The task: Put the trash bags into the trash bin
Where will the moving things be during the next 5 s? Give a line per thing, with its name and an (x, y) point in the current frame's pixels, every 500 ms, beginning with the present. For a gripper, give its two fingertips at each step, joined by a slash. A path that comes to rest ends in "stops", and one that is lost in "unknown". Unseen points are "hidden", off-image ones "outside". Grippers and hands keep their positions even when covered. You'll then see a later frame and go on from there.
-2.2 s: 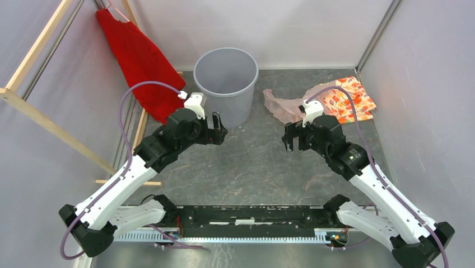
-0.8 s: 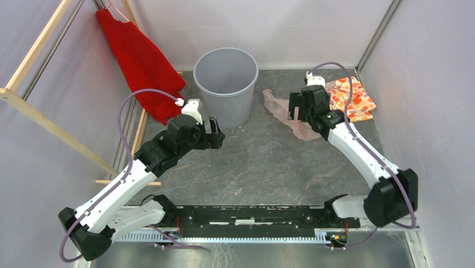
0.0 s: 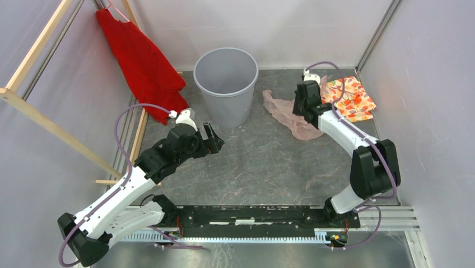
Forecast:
pink translucent trash bag: (299, 110) (286, 134) (279, 146) (278, 151) (279, 152) (273, 141) (263, 138) (254, 146) (253, 147) (256, 144) (308, 68)
robot's left gripper: (204, 146)/(223, 142) (211, 153)/(228, 146) (224, 161)/(237, 152) (232, 153)/(246, 148) (240, 158)/(244, 158) (233, 142)/(233, 142) (222, 141)/(222, 141) (208, 142)/(208, 142) (207, 143)/(207, 143) (215, 142)/(215, 142) (262, 68)/(262, 68)
robot's right gripper: (297, 108)/(300, 108) (286, 147)/(286, 147) (280, 162)/(280, 162) (282, 171)/(282, 171) (287, 173)/(287, 173) (279, 159)/(293, 153) (285, 141)/(307, 136) (286, 133)/(305, 130) (283, 151)/(297, 146) (287, 145)/(287, 145) (341, 28)/(341, 28)

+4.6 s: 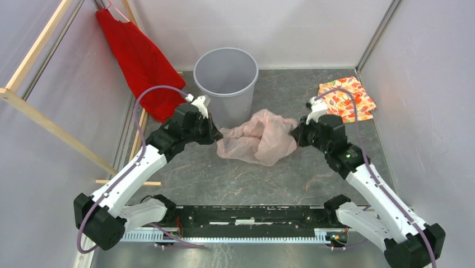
pink translucent trash bag: (259, 138) (326, 41) (317, 82) (297, 128) (338, 54) (323, 82) (291, 136) (277, 136) (270, 134) (266, 138) (265, 138)
robot's left gripper: (223, 136)/(223, 136) (275, 72)/(275, 72) (268, 136)/(268, 136) (256, 140)/(256, 140) (290, 46)/(290, 46) (254, 162)/(254, 162) (255, 115)/(255, 115) (270, 100)/(270, 100) (267, 106)/(267, 106) (273, 115)/(273, 115) (273, 115)/(275, 115)
robot's right gripper: (291, 131)/(291, 131) (357, 44)/(357, 44) (320, 104)/(320, 104) (310, 146)/(310, 146) (406, 57)/(406, 57) (312, 149)/(312, 149) (320, 103)/(320, 103) (292, 100)/(292, 100) (284, 117)/(286, 115) (267, 132)/(276, 123) (266, 125)/(266, 124)

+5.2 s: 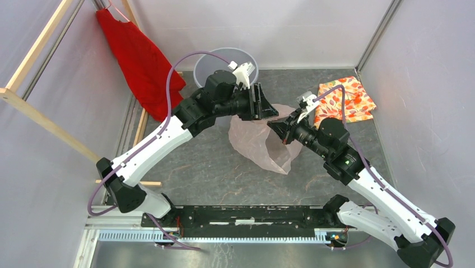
pink translucent trash bag: (265, 138) (266, 138) (271, 137) (272, 135) (273, 136) (273, 135) (290, 123) (341, 73) (348, 82) (317, 81) (293, 132)
robot's left gripper: (268, 114)/(278, 114) (270, 116)/(270, 116) (268, 122)/(268, 122) (267, 121)/(267, 121) (267, 122)/(267, 122) (268, 123)/(268, 123) (307, 81)/(307, 81) (299, 64)/(299, 64) (276, 135)/(276, 135) (279, 120)/(279, 120) (267, 139)/(267, 139)
robot's right gripper: (268, 122)/(268, 122) (266, 128)/(270, 125) (281, 138)/(288, 136) (290, 143)/(300, 140) (294, 150)/(305, 146) (291, 160)/(302, 155) (313, 66)/(313, 66) (347, 82)/(347, 82) (310, 113)/(310, 113) (294, 138)/(294, 138) (293, 136)/(293, 136)

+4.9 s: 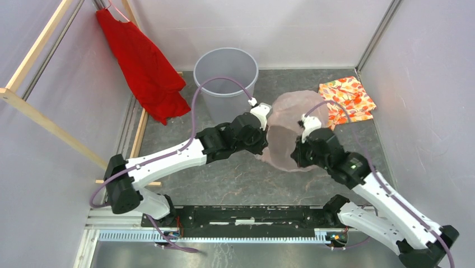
pink translucent trash bag: (294, 130) (289, 138) (283, 140) (285, 138) (281, 142) (290, 126) (301, 116) (313, 111) (319, 103) (297, 73) (267, 59)
grey plastic trash bin: (226, 87) (226, 87) (226, 87) (226, 87) (226, 87) (226, 87) (226, 87) (226, 87) (233, 91) (248, 109) (258, 127)
robot's left gripper: (267, 144)/(267, 144) (272, 129)/(272, 129) (278, 125)/(278, 125) (283, 122)/(283, 122) (284, 119)/(287, 118) (260, 101)/(275, 101) (192, 76)/(213, 70) (188, 76)/(203, 71) (201, 79)/(201, 78) (216, 86)/(216, 86) (227, 108)/(227, 108)
robot's right gripper: (291, 155)/(291, 155) (288, 130)/(288, 130) (277, 133)/(282, 129) (272, 132)/(284, 124) (276, 124)/(276, 123) (287, 98)/(287, 98) (298, 84)/(298, 84) (312, 79)/(312, 79) (320, 56)/(320, 56) (295, 29)/(295, 29) (276, 14)/(276, 14)

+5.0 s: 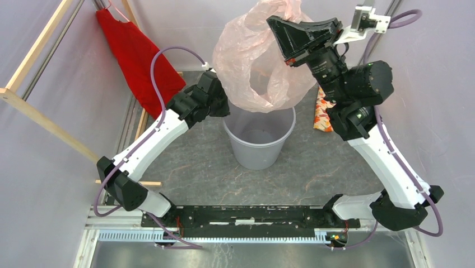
pink translucent trash bag: (264, 58) (255, 62) (230, 85) (264, 102) (262, 106) (256, 107) (260, 109) stops
robot's left gripper: (226, 109)/(228, 109) (219, 104)/(230, 103) (193, 108)/(203, 106) (197, 106)/(204, 104) (206, 71)/(218, 68) (195, 68)/(204, 66) (227, 89)/(232, 88) (243, 102)/(246, 102) stops
robot's right gripper: (270, 16)/(270, 16) (263, 19)/(263, 19) (251, 47)/(251, 47) (297, 77)/(297, 77) (268, 96)/(268, 96) (232, 95)/(232, 95) (252, 94)/(252, 94) (244, 96)/(244, 96) (245, 102)/(256, 95) (254, 101)/(274, 89) (295, 109)/(318, 106)

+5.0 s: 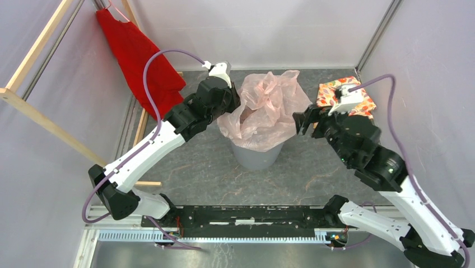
robot's left gripper: (242, 102)/(243, 102) (242, 101)/(243, 101) (242, 100)/(243, 100) (243, 96)/(244, 96) (249, 91)/(249, 91) (244, 84)/(256, 83) (219, 82)/(237, 81) (224, 89)/(240, 92) (236, 107)/(239, 107) (236, 110)/(242, 111) (240, 88)/(253, 96)
robot's right gripper: (293, 113)/(316, 110) (273, 117)/(276, 117) (268, 120)/(279, 117) (273, 114)/(291, 107) (255, 128)/(272, 114) (267, 127)/(275, 122) (264, 125)/(281, 115) (266, 112)/(286, 103) (268, 107)/(278, 103) (273, 117)/(275, 116) (272, 117)/(273, 116)

